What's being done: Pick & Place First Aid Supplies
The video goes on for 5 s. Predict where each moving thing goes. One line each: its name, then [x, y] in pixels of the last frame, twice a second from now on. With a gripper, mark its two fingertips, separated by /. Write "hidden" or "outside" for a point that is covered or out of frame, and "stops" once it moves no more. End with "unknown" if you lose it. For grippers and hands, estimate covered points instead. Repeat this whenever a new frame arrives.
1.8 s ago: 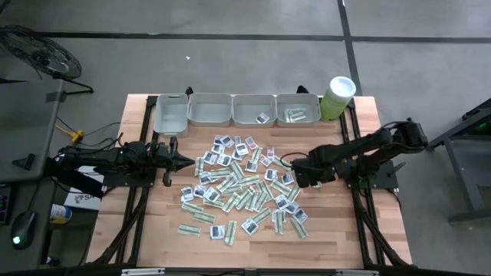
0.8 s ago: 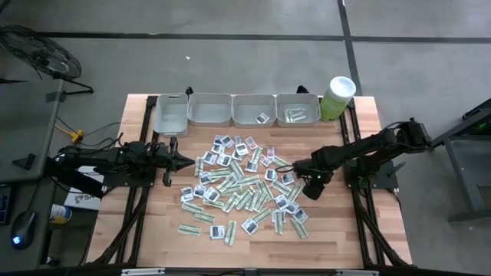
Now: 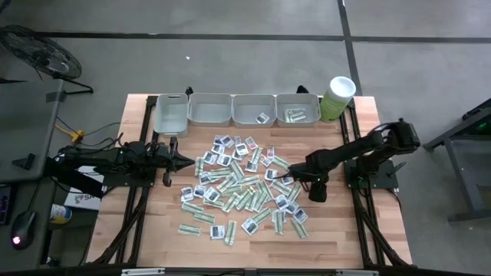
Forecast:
robot's right gripper: [319, 188]/[319, 182] [317, 184]/[317, 184] [302, 172]/[302, 172] [291, 141]/[291, 141] [295, 121]/[295, 121] [296, 116]/[296, 116] [294, 120]/[294, 115] [298, 138]/[299, 132] [299, 165]/[302, 161] stops

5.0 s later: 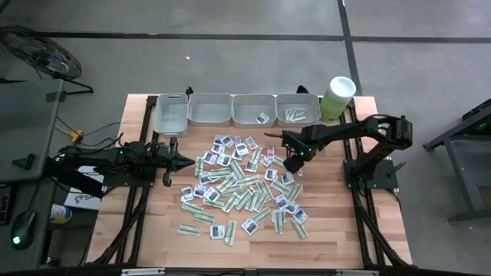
small pink and white packet: [298, 169] [298, 169] hidden hidden hidden hidden hidden hidden [232, 126] [230, 117] [230, 113]
robot's left gripper: [195, 163]/[195, 163] [195, 163]/[195, 163] [195, 163]/[195, 163] [195, 163]/[195, 163] [195, 163]/[195, 163] [195, 155]/[195, 155] [195, 156]/[195, 156] [195, 157]/[195, 157] [187, 136]/[187, 138] [192, 129]/[193, 135] [207, 122]/[211, 128]
robot's right gripper: [297, 164]/[301, 161] [296, 166]/[300, 162] [296, 168]/[300, 165] [298, 166]/[298, 166] [295, 161]/[295, 161] [281, 144]/[281, 144] [273, 131]/[273, 131] [261, 124]/[261, 124] [237, 121]/[237, 121] [229, 109]/[229, 109] [228, 105]/[228, 105]

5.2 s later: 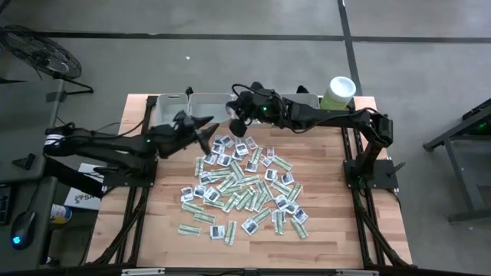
small pink and white packet: [229, 112] [231, 110] [229, 110] [229, 113] [229, 114] [227, 112] hidden hidden hidden hidden [216, 117]
robot's left gripper: [216, 116]/[221, 123] [224, 108]/[230, 114] [227, 107]/[233, 112] [230, 112]/[233, 114] [232, 114]/[232, 114] [226, 111]/[226, 111] [214, 111]/[214, 111] [208, 109]/[208, 109] [210, 105]/[210, 105] [214, 109]/[215, 109] [208, 112]/[212, 113]
robot's right gripper: [229, 102]/[229, 102] [231, 100]/[231, 100] [229, 102]/[229, 102] [227, 105]/[227, 105] [227, 107]/[227, 107] [238, 96]/[241, 89] [262, 89]/[268, 81] [267, 89]/[272, 82] [269, 90]/[274, 83] stops

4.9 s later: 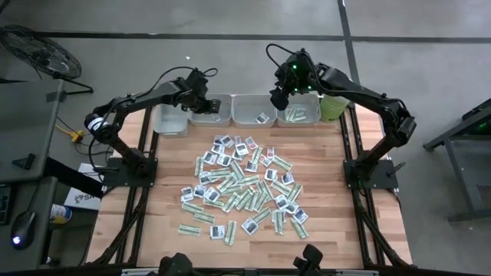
robot's left gripper: [210, 112]/[213, 112] [198, 130]/[201, 133] [193, 166]/[197, 168] [192, 169]/[196, 171] [208, 168]/[210, 171] [202, 167]/[204, 170] [197, 166]/[200, 169] [198, 165]/[200, 167] [198, 165]/[200, 167] [198, 165]/[200, 167] [209, 157]/[211, 160]
robot's right gripper: [270, 92]/[275, 85] [271, 96]/[275, 89] [269, 104]/[273, 97] [271, 126]/[275, 119] [282, 161]/[285, 156] [290, 177]/[290, 171] [286, 175]/[284, 169] [286, 179]/[282, 173] [287, 179]/[285, 174] [288, 175]/[288, 175] [274, 162]/[274, 161]

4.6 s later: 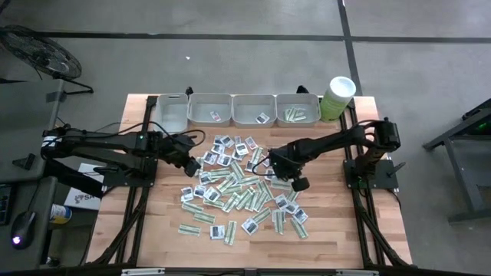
robot's left gripper: [199, 164]/[201, 167] [211, 153]/[213, 157] [218, 134]/[220, 139] [225, 125]/[227, 130] [230, 120]/[233, 124] [232, 118]/[232, 119] [230, 117]/[230, 117] [219, 111]/[219, 111] [203, 99]/[203, 99] [179, 109]/[179, 109] [168, 113]/[168, 113]
robot's right gripper: [288, 175]/[288, 175] [270, 156]/[270, 155] [247, 129]/[247, 129] [236, 114]/[236, 114] [235, 117]/[235, 117] [235, 120]/[235, 120] [237, 116]/[240, 111] [256, 103]/[263, 95] [262, 108]/[268, 100] [264, 104]/[271, 97] [266, 107]/[273, 99]

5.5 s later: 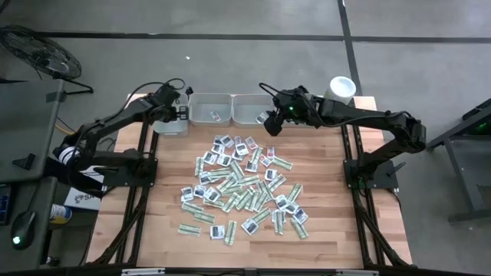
robot's left gripper: [172, 115]/[174, 115] [178, 117]/[183, 117] [190, 120]/[194, 121] [198, 125]/[202, 128] stops
robot's right gripper: [267, 112]/[273, 105] [270, 121]/[276, 114] [283, 139]/[290, 133] [287, 149]/[294, 145] [288, 163]/[295, 162] [286, 165]/[293, 165] [283, 164]/[289, 164] [282, 164]/[287, 164] [285, 163]/[285, 163] [287, 159]/[287, 159] [294, 143]/[294, 143]

